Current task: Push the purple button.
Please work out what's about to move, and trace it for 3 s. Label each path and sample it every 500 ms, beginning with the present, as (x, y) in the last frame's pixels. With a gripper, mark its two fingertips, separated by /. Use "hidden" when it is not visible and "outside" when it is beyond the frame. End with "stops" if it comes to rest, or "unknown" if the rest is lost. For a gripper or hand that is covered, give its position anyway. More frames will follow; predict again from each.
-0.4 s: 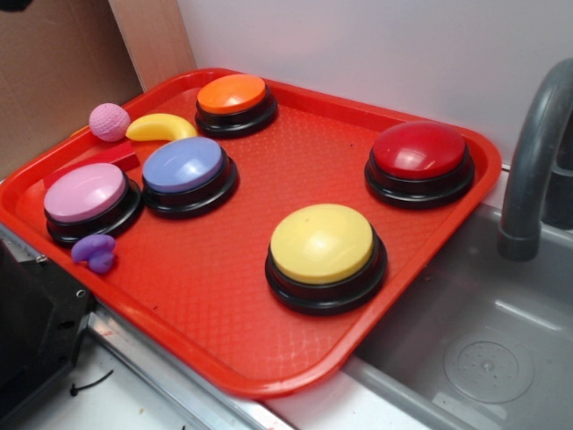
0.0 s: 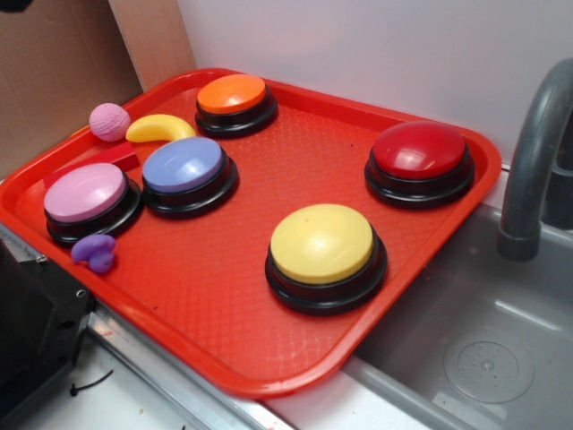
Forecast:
robot's right gripper: outside/(19, 9) (129, 80)/(164, 111) (166, 146)/(195, 179) (160, 143)/(188, 174) (142, 82)/(175, 110) (144, 80)/(176, 107) (134, 73)/(167, 100)

